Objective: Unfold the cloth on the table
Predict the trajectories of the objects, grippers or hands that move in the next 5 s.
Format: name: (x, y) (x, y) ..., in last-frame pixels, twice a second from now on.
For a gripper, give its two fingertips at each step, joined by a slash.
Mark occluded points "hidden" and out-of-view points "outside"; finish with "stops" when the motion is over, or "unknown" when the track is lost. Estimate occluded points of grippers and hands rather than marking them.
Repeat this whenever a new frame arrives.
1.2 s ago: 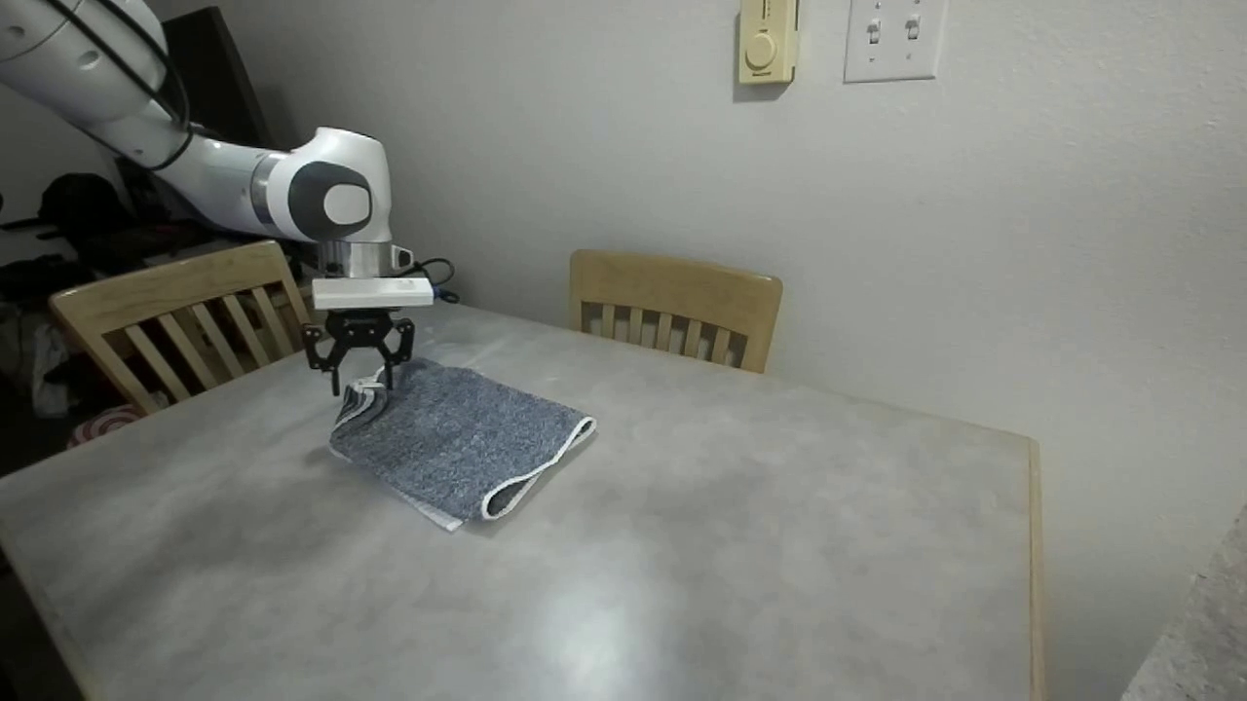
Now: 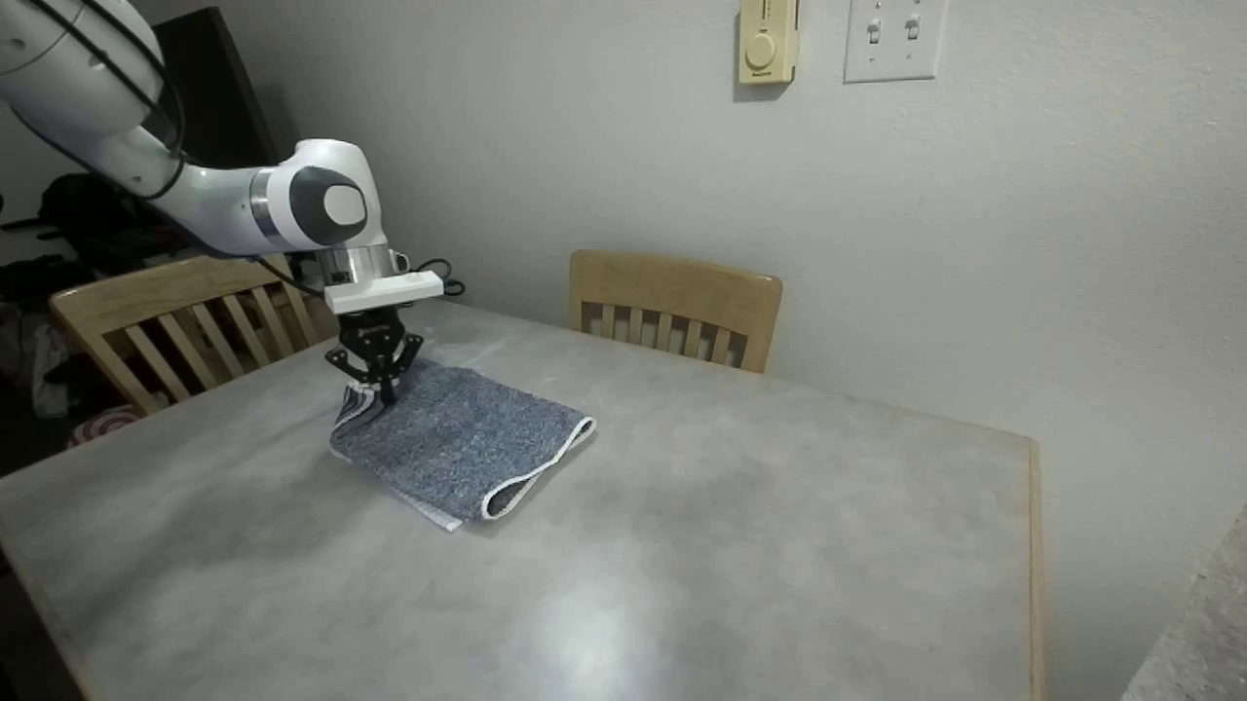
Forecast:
gripper: (390, 403)/(389, 403) (384, 407)/(384, 407) (330, 412)/(329, 412) (315, 413)/(315, 413) (341, 407)/(340, 407) (350, 413)/(350, 413) (341, 423)/(341, 423) (309, 419)/(309, 419) (335, 415)/(335, 415) (341, 397)/(341, 397) (331, 389)/(326, 390)

